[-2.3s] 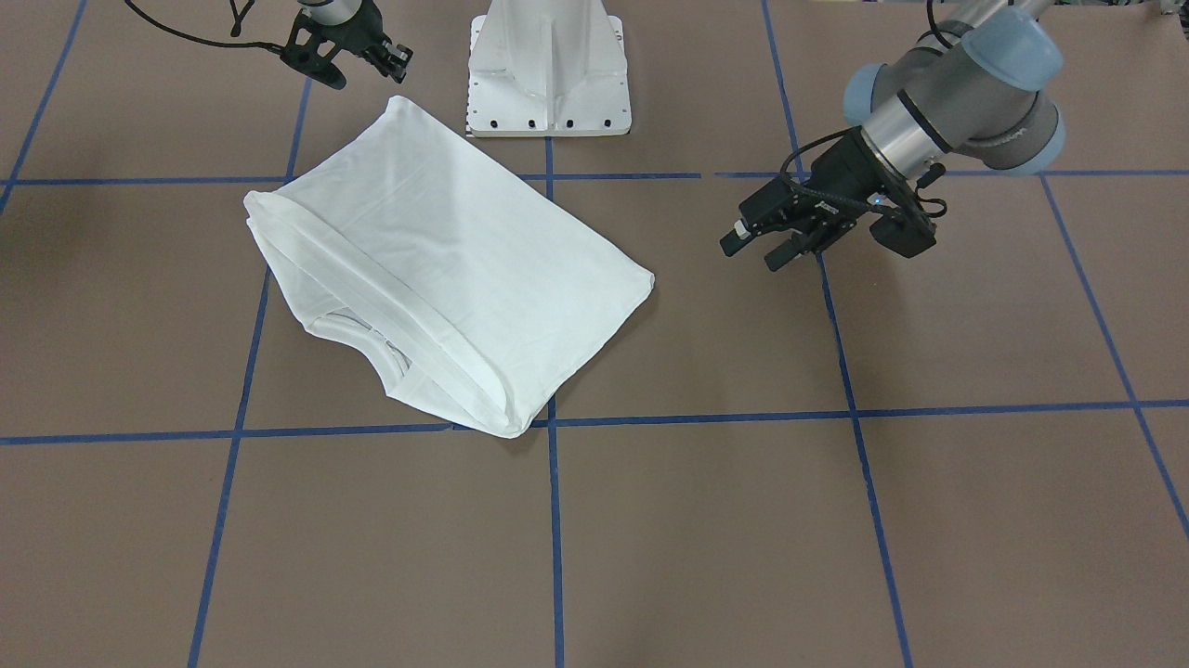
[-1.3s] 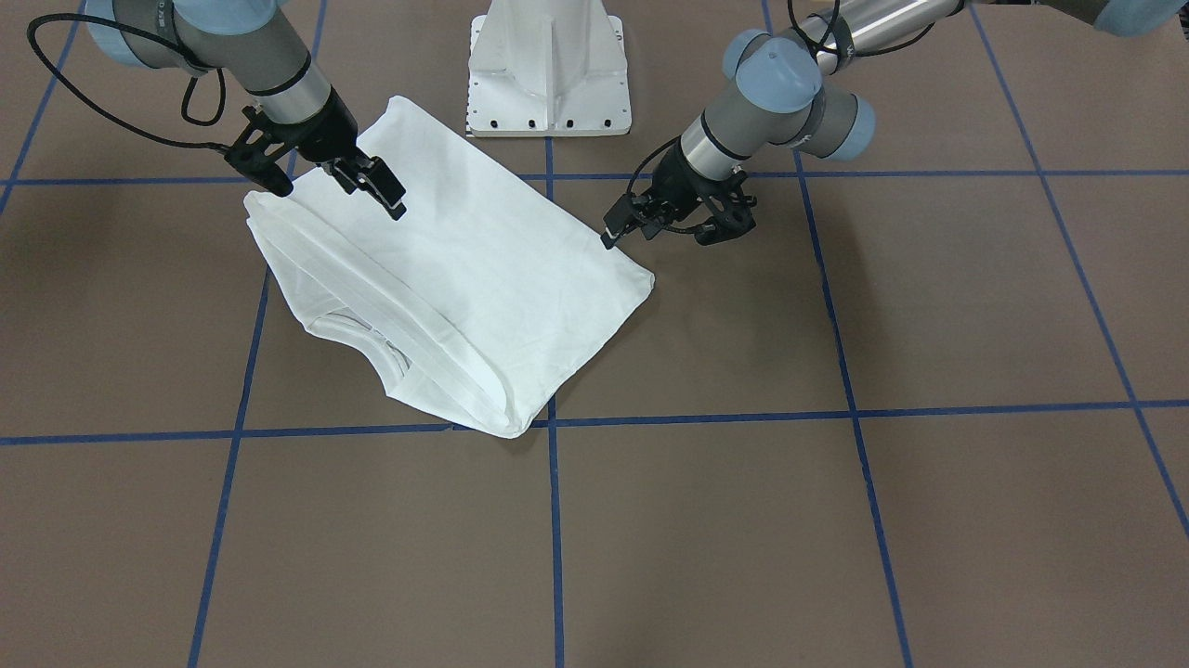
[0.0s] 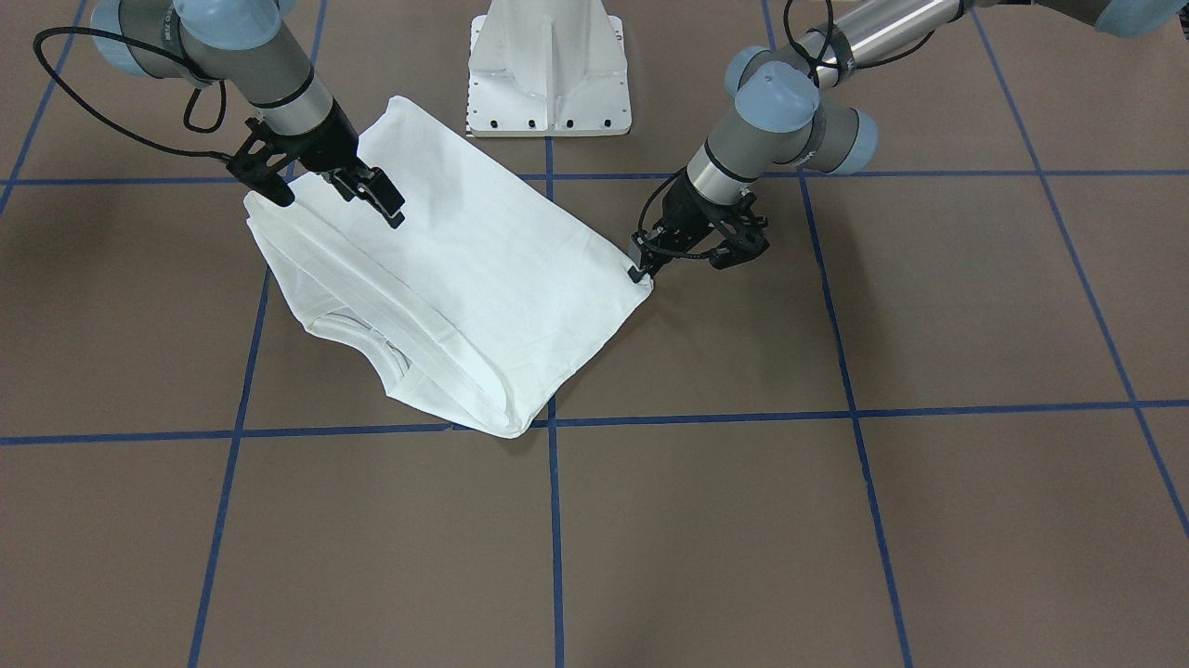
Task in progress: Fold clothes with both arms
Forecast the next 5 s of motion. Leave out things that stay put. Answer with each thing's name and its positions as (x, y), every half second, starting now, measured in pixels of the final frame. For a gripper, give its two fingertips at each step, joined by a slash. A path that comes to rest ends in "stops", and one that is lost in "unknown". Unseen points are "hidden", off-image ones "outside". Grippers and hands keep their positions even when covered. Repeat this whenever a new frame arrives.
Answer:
white T-shirt: (442, 273) (471, 298) (499, 332) (527, 386) (540, 410) stops
robot's left gripper: (643, 277)/(630, 280) (659, 305)/(658, 305) (680, 420)/(680, 420) (685, 540)/(685, 540) (668, 577)/(667, 578) (758, 554)/(720, 560) (796, 531)/(759, 534) stops
robot's right gripper: (398, 223)/(355, 199) (399, 223)/(356, 198) (398, 226)/(356, 201) (411, 236)/(368, 214) (431, 241)/(388, 220) (474, 243)/(422, 229) (497, 227)/(435, 225) (489, 232)/(429, 236) (474, 230)/(416, 234) (441, 247)/(380, 251) (412, 228)/(347, 227)

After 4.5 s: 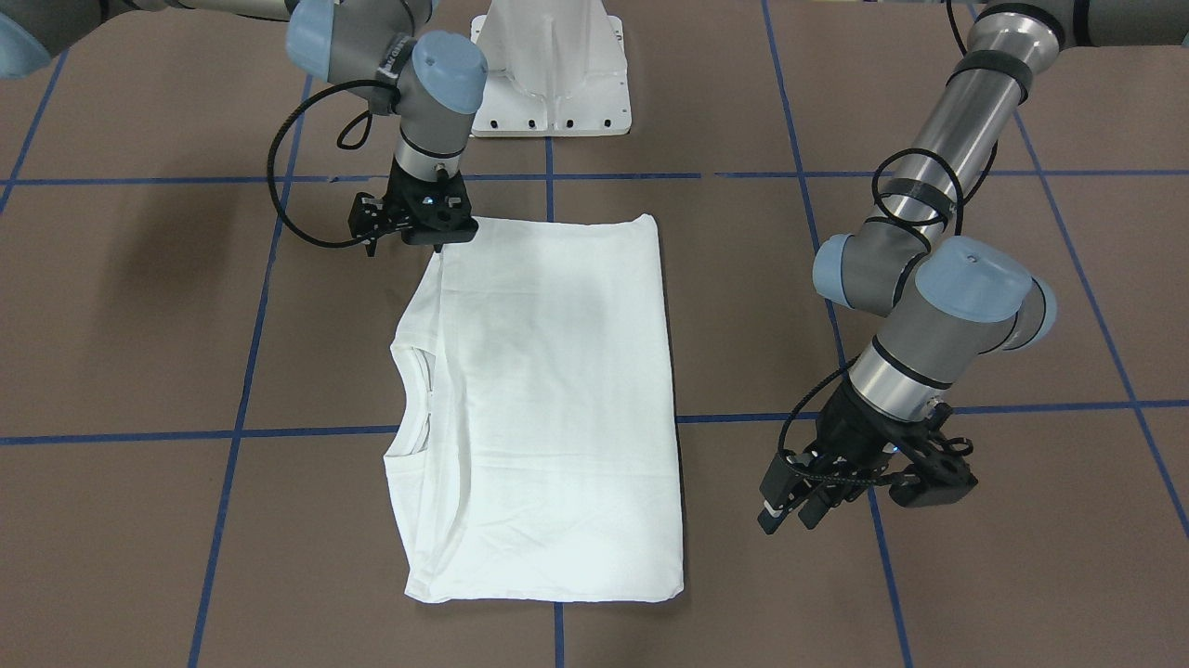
white T-shirt: (542, 416) (542, 416) (542, 416) (542, 416) (542, 416) (542, 416) (542, 415) (538, 405) (534, 395) (531, 390) (531, 385)
robot's left gripper: (803, 526)/(765, 530) (800, 524)/(761, 528) (798, 524)/(760, 527) (798, 524)/(759, 527) (799, 517)/(761, 520) (799, 516)/(761, 519) (796, 513)/(757, 516) (743, 406)/(712, 405) (673, 263)/(648, 263) (653, 216)/(627, 219) (650, 213)/(630, 216)
robot's right gripper: (436, 248)/(375, 252) (415, 228)/(350, 225) (464, 226)/(411, 202) (480, 239)/(445, 210) (474, 243)/(446, 216) (466, 238)/(453, 226) (464, 228)/(462, 226) (458, 209)/(456, 207) (458, 201)/(456, 200) stops

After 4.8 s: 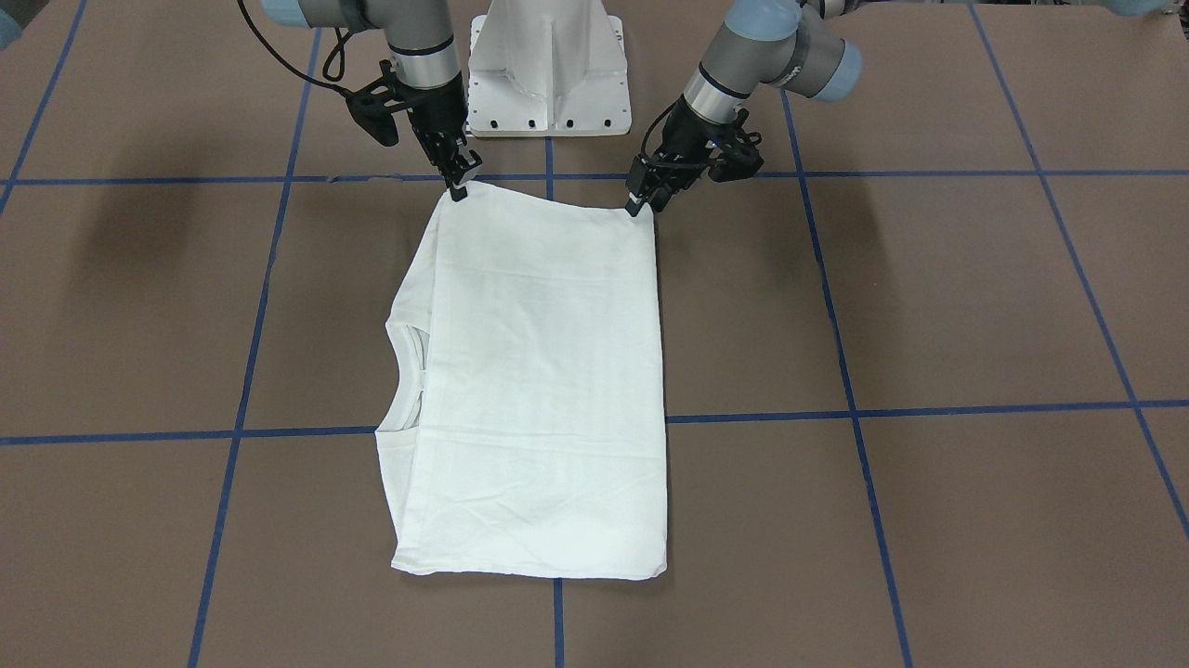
white T-shirt: (531, 390) (531, 376) (531, 361) (532, 324) (533, 288) (535, 309) (537, 349) stops
robot's left gripper: (652, 212)/(628, 216) (637, 213)/(634, 213) (617, 173)/(616, 173) (599, 97)/(597, 97) (597, 79)/(595, 79) (619, 195)/(618, 195) (652, 298)/(651, 298) (729, 424)/(701, 427) (828, 467)/(786, 466) (1066, 452)/(1015, 438) outside
robot's right gripper: (460, 199)/(458, 197) (460, 197)/(459, 196) (464, 179)/(462, 177) (455, 129)/(454, 128) (439, 141)/(438, 139) (431, 230)/(429, 229) (432, 329)/(429, 328) (416, 460)/(385, 444) (289, 521)/(221, 496) outside outside

